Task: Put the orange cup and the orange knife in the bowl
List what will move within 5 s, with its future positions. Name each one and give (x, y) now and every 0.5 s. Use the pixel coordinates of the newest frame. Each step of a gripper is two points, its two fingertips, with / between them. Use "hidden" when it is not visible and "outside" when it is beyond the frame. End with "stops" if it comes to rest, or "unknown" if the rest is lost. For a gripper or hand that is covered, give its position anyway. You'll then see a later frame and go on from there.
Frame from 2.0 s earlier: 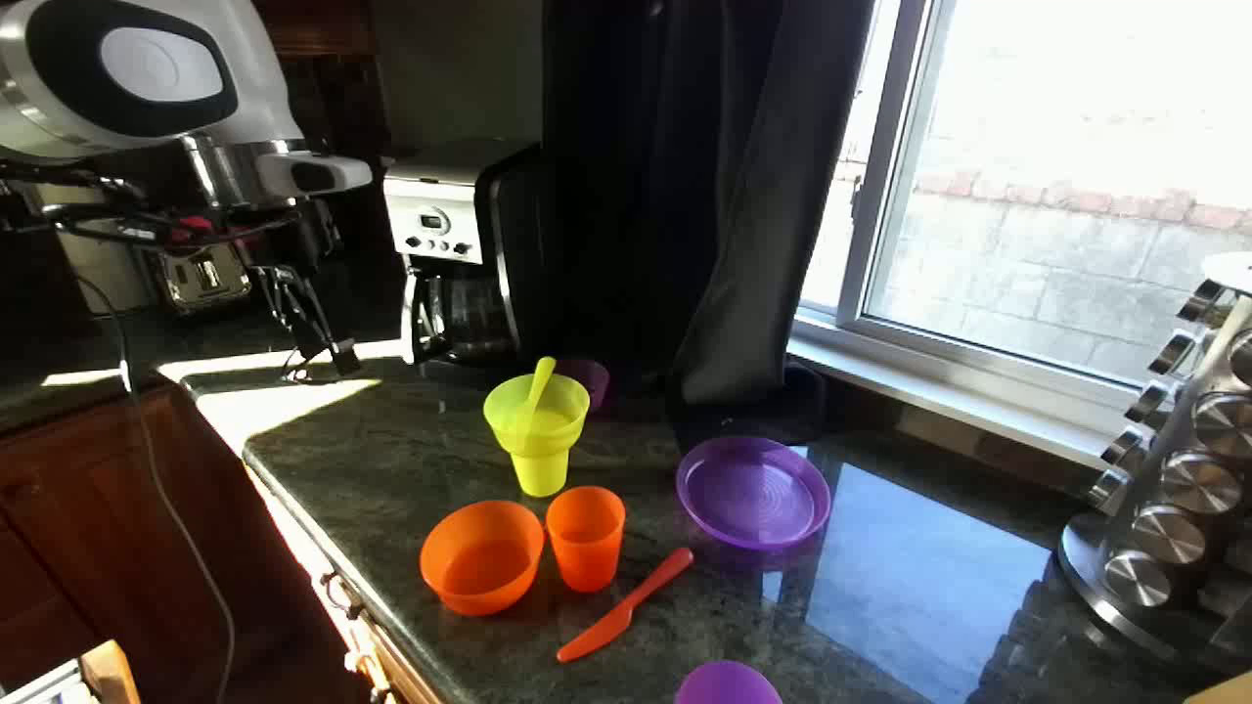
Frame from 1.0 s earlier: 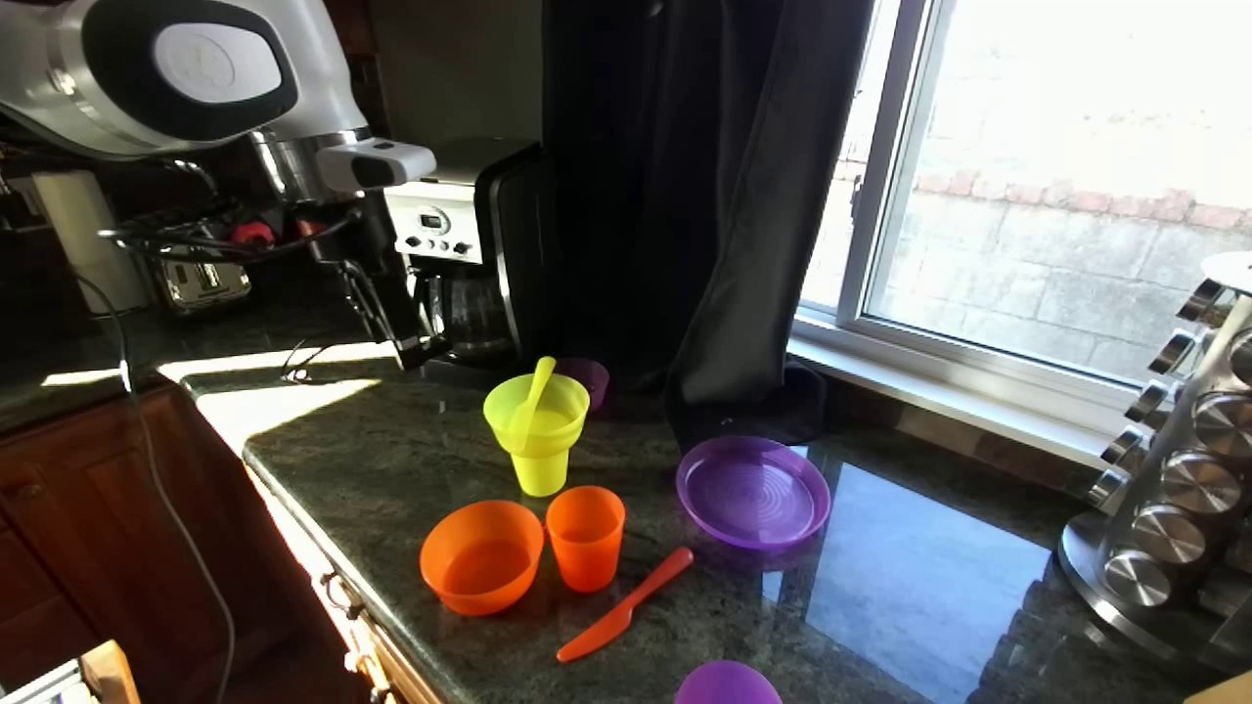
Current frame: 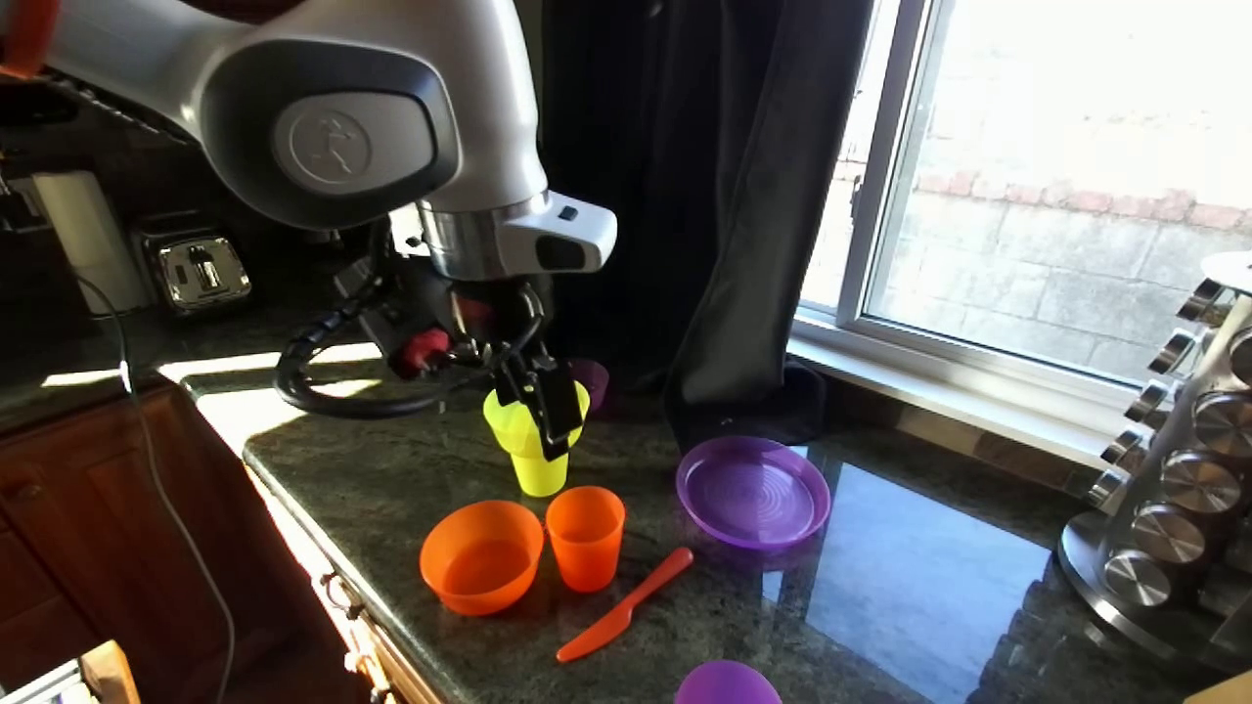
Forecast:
orange cup: (587, 538) (587, 538) (587, 538) (587, 538) (587, 538) (589, 537) (595, 523) (576, 502) (501, 497) (468, 532) (473, 541)
gripper: (559, 455)/(514, 406) (599, 511)/(548, 455) (601, 513)/(549, 457) (630, 538)/(574, 483) (626, 569)/(583, 525) (614, 559)/(604, 548) (618, 532)/(616, 529) (599, 509)/(596, 506) (533, 509)/(530, 506) (501, 535)/(498, 533) (512, 533)/(509, 531)

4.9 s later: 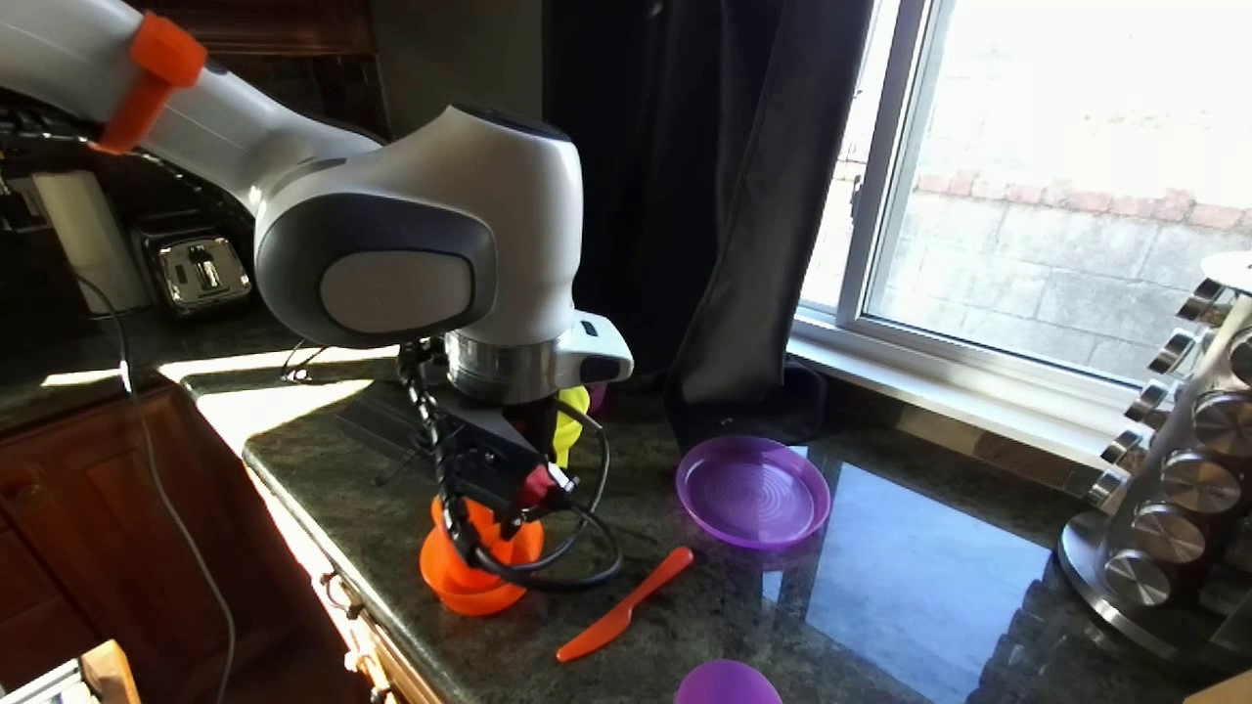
gripper: (510, 534)/(506, 532) (511, 536)/(508, 534) (515, 541)/(510, 539) (532, 547)/(496, 529) (549, 529)/(476, 489) (603, 496)/(525, 451) (638, 492)/(563, 440) (652, 511)/(583, 455) (678, 557)/(615, 500) (690, 595)/(629, 538) (679, 618)/(621, 559)

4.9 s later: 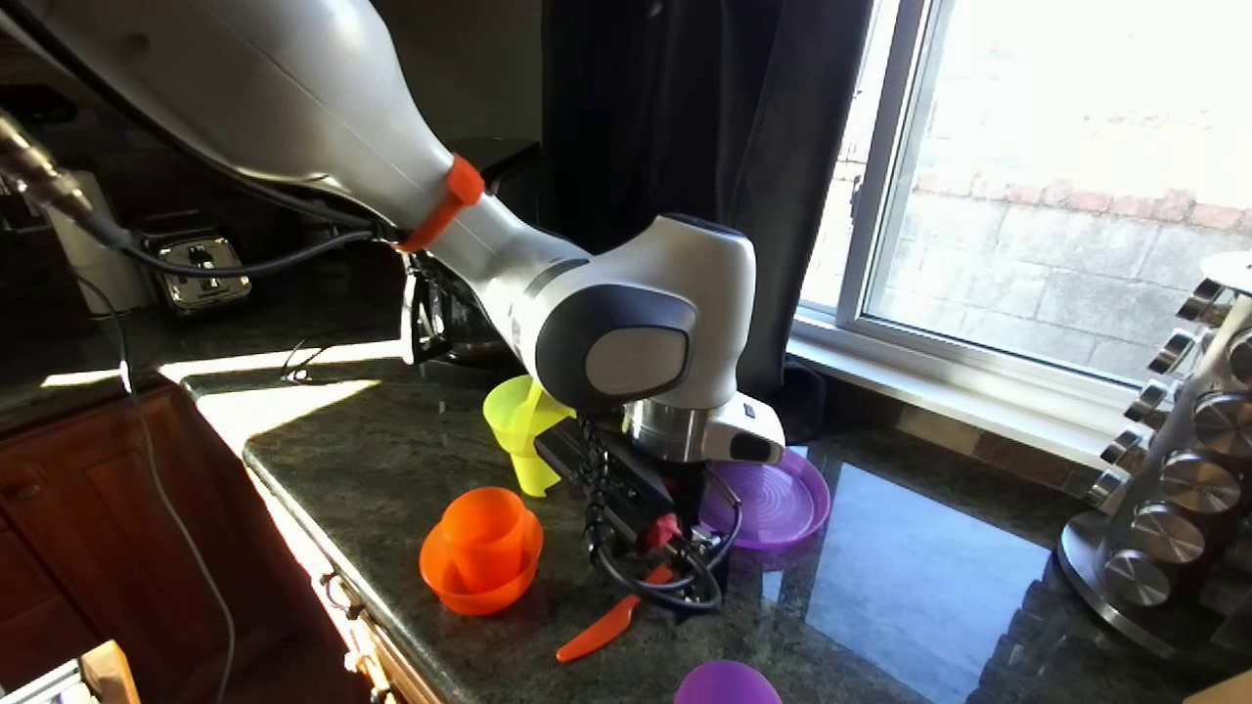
orange knife: (624, 608) (624, 608) (624, 608) (624, 604) (616, 583) (604, 553) (593, 524) (573, 505) (554, 486) (538, 471) (539, 468)
gripper: (681, 617)/(623, 558) (671, 628)/(615, 569) (657, 622)/(608, 567) (645, 610)/(627, 588) (638, 593)/(629, 583) (638, 562)/(629, 552) (612, 522)/(601, 513) (570, 496)/(560, 486) (561, 471)/(551, 462) (560, 457)/(550, 449) (560, 455)/(551, 447)

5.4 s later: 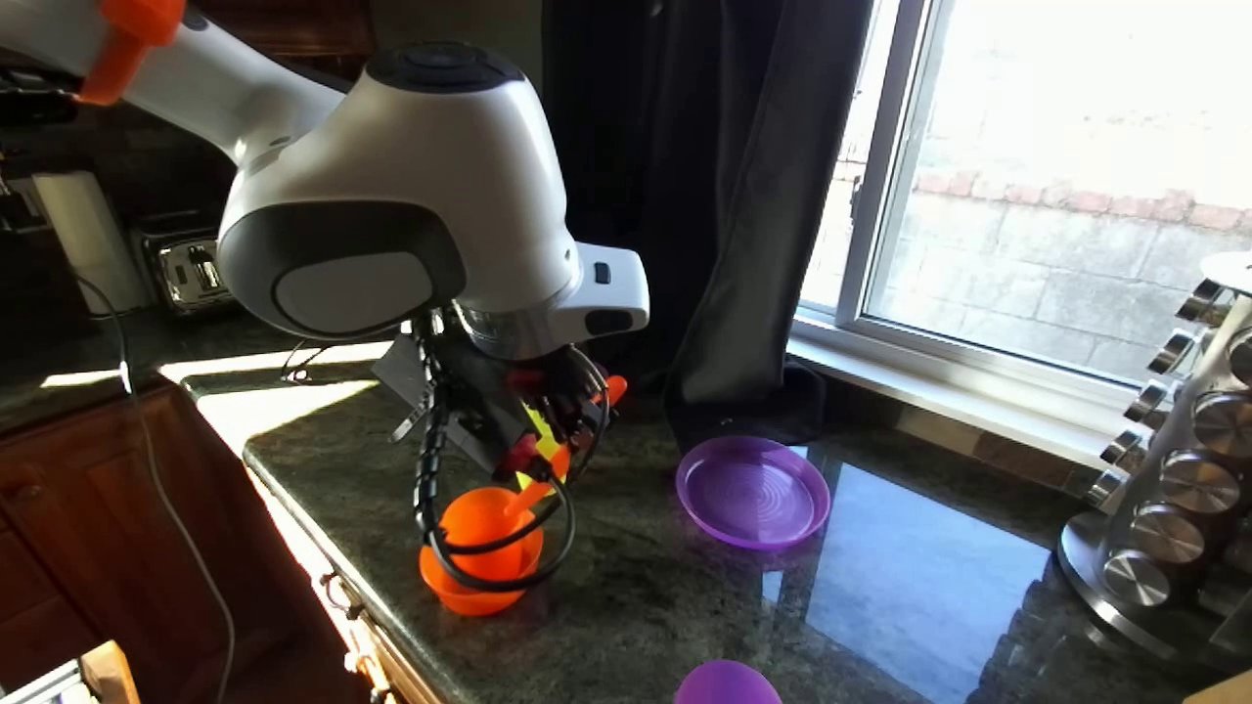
gripper: (577, 446)/(567, 439) (579, 454)/(568, 447) (570, 442)/(559, 435) (558, 432)/(548, 425) (562, 423)/(553, 416) (564, 446)/(554, 439) (559, 456)/(549, 449) (546, 459)/(535, 452) (552, 452)/(541, 446) stops

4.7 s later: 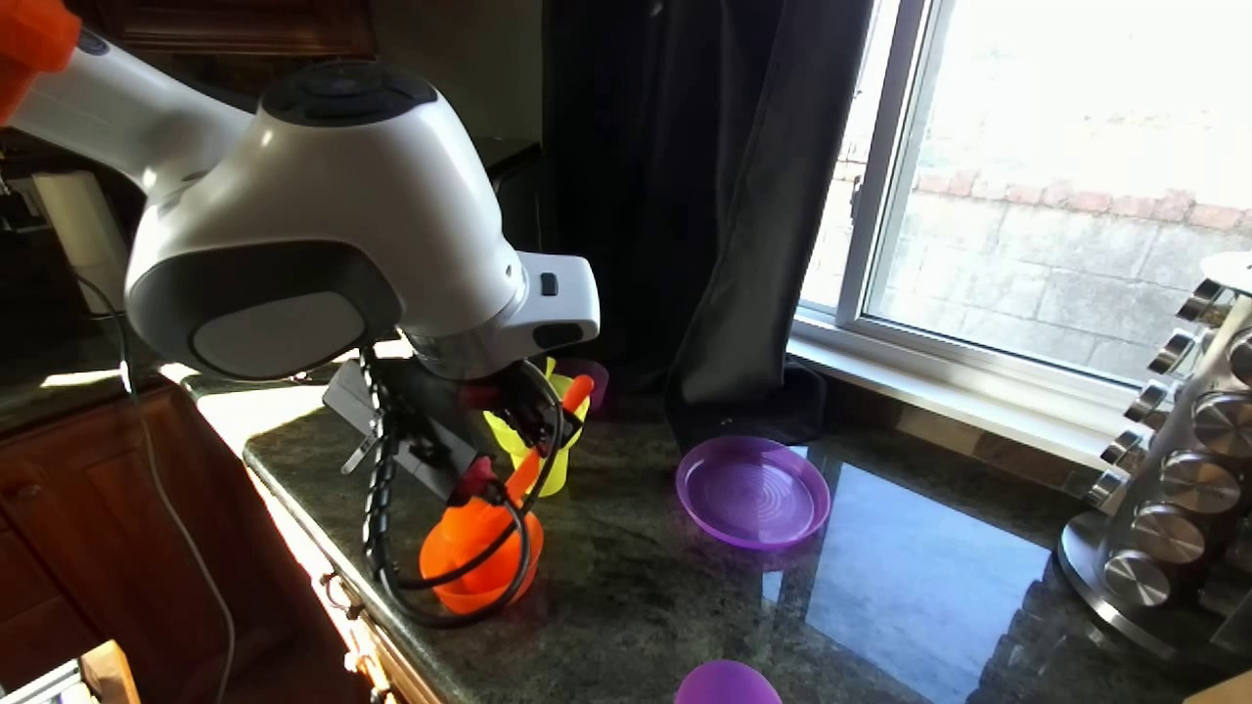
orange knife: (530, 467) (526, 459) (523, 451) (516, 448) (510, 446) (509, 447) (514, 451) (521, 461) (528, 471) (557, 524) (585, 576)
gripper: (546, 448)/(536, 441) (542, 440)/(532, 434) (545, 427)/(534, 421) (544, 430)/(533, 425) (526, 428)/(514, 423) (525, 428)/(514, 423) (531, 429)/(520, 424) (546, 433)/(534, 427) (544, 448)/(533, 442) (543, 454)/(532, 448) (558, 465)/(516, 444)

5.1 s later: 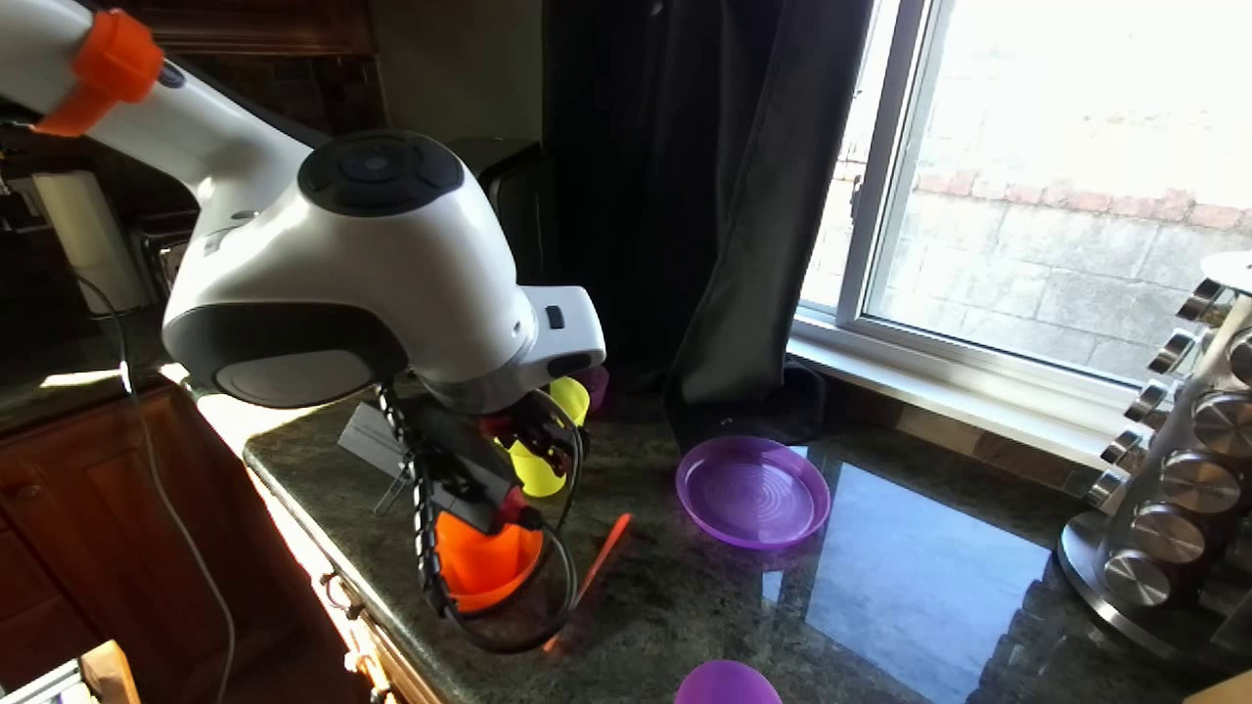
gripper: (561, 466)/(513, 442) (576, 472)/(508, 436) (610, 499)/(543, 457) (618, 520)/(543, 487) (630, 489)/(557, 467) (661, 502)/(581, 482) (658, 518)/(574, 501) (651, 529)/(570, 516) (655, 543)/(574, 534) (648, 556)/(571, 547) (629, 569)/(578, 564)

